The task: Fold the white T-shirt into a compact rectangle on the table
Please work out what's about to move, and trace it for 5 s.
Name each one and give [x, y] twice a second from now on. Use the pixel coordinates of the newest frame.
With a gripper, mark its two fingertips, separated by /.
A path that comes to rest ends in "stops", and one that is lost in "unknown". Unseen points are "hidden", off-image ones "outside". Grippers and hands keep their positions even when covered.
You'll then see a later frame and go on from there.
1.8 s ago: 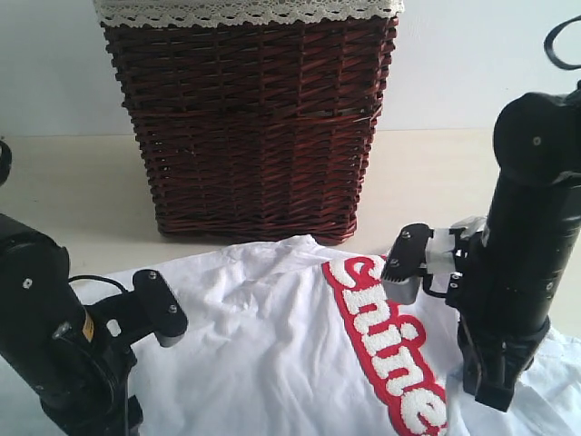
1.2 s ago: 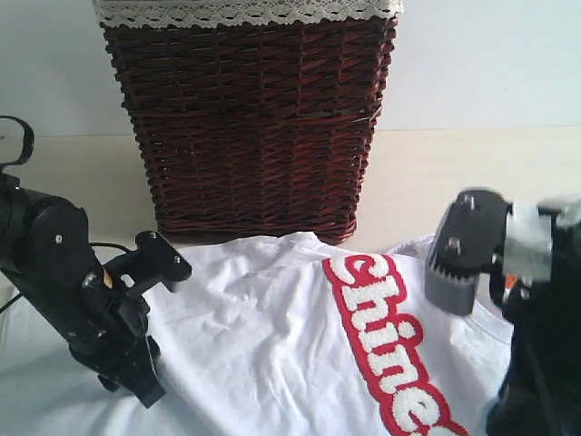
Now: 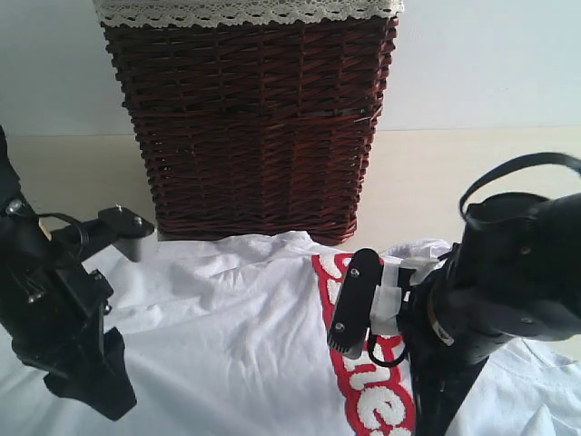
white T-shirt with red lettering: [280, 343] [280, 342] [280, 342] [278, 341] [271, 340] stops
robot's left gripper: [109, 382]/[127, 411] [99, 416]/outside [71, 388]/outside [39, 415]/outside [0, 352]/[2, 401] [40, 329]/[46, 379] [37, 335]/[43, 384] [25, 333]/[28, 385] [2, 323]/outside [5, 333]/outside outside
robot's right gripper: [424, 355]/[424, 355] [442, 338]/[442, 337] [440, 316]/[449, 301] [463, 301]/[463, 301] [464, 303]/[464, 302] [424, 359]/[423, 336] [464, 395]/[435, 319] [438, 348]/[430, 312] [417, 289]/[415, 273] [417, 282]/[417, 281] [416, 281]/[416, 280]

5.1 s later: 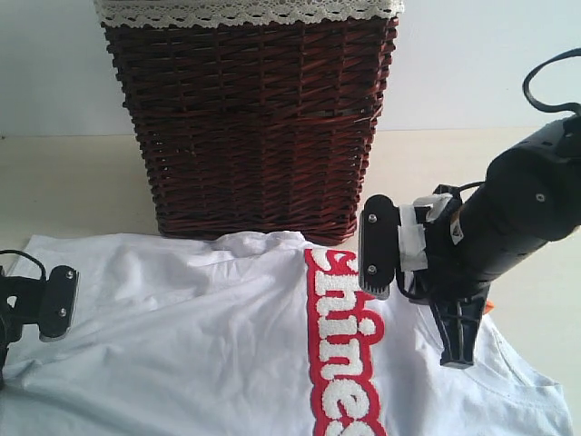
white T-shirt with red lettering: [267, 341] [267, 341] [267, 341] [266, 340] [263, 339] [272, 314] [295, 270] [306, 273] [314, 288] [322, 302] [300, 317]
robot's right gripper: [419, 297]/[419, 297] [407, 371]/[414, 334] [458, 391]/[439, 319] [443, 389]/[428, 330] [421, 347]/[420, 343] [445, 268]/[444, 263] [528, 172]/[529, 167] outside outside outside [455, 195]/[466, 183]

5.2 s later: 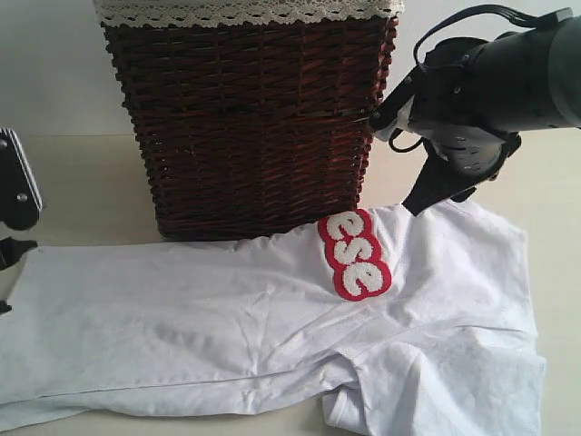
white T-shirt with red lettering: [290, 322] [290, 322] [290, 322] [290, 322] [290, 322] [290, 322] [289, 322] [281, 318] [270, 314] [277, 317] [285, 321]
robot's left gripper: [14, 204]/[31, 247] outside [73, 284]/[80, 296] [88, 315]/[95, 327] stops
robot's right gripper: [465, 185]/[495, 155] [453, 219]/[472, 196] [474, 421]/[496, 383] outside outside outside outside [393, 340]/[394, 338] [413, 181]/[414, 179] [420, 204]/[454, 175] [434, 348]/[482, 312]

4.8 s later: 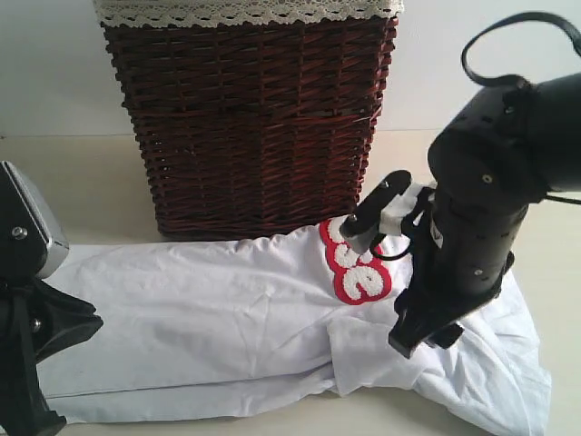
white T-shirt with red lettering: [285, 321] [285, 321] [286, 321] [287, 322] [287, 322] [280, 320] [261, 315] [274, 329] [268, 331] stops
robot's left gripper: [89, 315]/[95, 327] [89, 315]/[96, 327] [89, 315]/[96, 327] [107, 354]/[113, 365] [147, 378]/[153, 388] [163, 372]/[168, 382] [163, 374]/[168, 384] [100, 389]/[104, 400] [86, 363]/[91, 373] [88, 350]/[94, 360] [93, 346]/[99, 356]
robot's right gripper: [426, 338]/[463, 291] [439, 371]/[492, 348] [459, 374]/[469, 370] [459, 339]/[469, 335] [438, 332]/[477, 316] [443, 328]/[447, 326] [444, 253]/[448, 252] [439, 297]/[474, 281] [420, 351]/[454, 335] [433, 351]/[471, 345] [439, 351]/[475, 356]

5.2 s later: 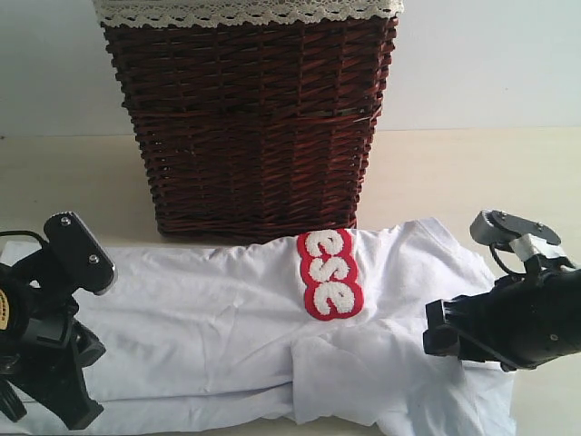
white T-shirt with red lettering: [268, 331] [267, 331] [265, 330] [259, 324] [261, 324] [264, 327] [264, 326] [263, 326] [262, 326] [258, 325] [252, 321]
robot's right gripper: [424, 346]/[458, 351] [414, 354]/[447, 359] [435, 348]/[436, 348] [411, 230]/[411, 230] [418, 289]/[458, 290] [503, 417]/[542, 407] [468, 428]/[504, 422] [474, 418]/[479, 417] [475, 383]/[481, 381] [479, 390]/[488, 388] [451, 282]/[455, 281]

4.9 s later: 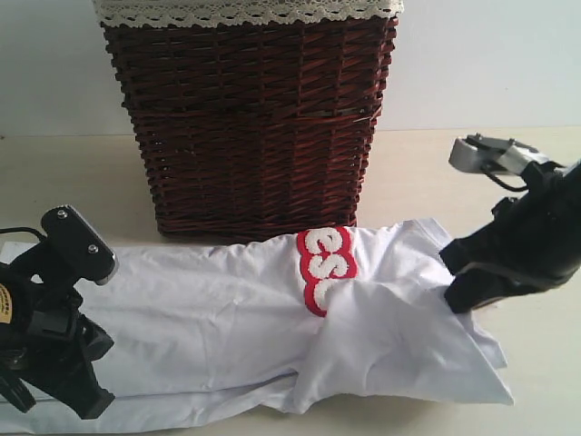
white T-shirt with red lettering: [254, 322] [243, 316] [251, 320] [250, 320] [250, 320] [248, 318] [245, 314] stops
robot's left gripper: [101, 340]/[108, 348] [102, 340]/[109, 348] [114, 341]/[122, 349] [214, 306]/[221, 316] [268, 281]/[275, 289] [270, 301]/[277, 309] [298, 281]/[305, 288] [342, 258]/[350, 265] [345, 284]/[352, 290] [315, 289]/[323, 295] [236, 269]/[243, 275]
robot's right gripper: [452, 305]/[455, 305] [447, 259]/[451, 259] [425, 281]/[466, 282] [430, 285]/[469, 279] [404, 321]/[440, 317] [389, 286]/[390, 286] [396, 268]/[425, 267] [397, 236]/[415, 235] [403, 304]/[404, 304] [401, 311]/[401, 311] [444, 270]/[476, 268]

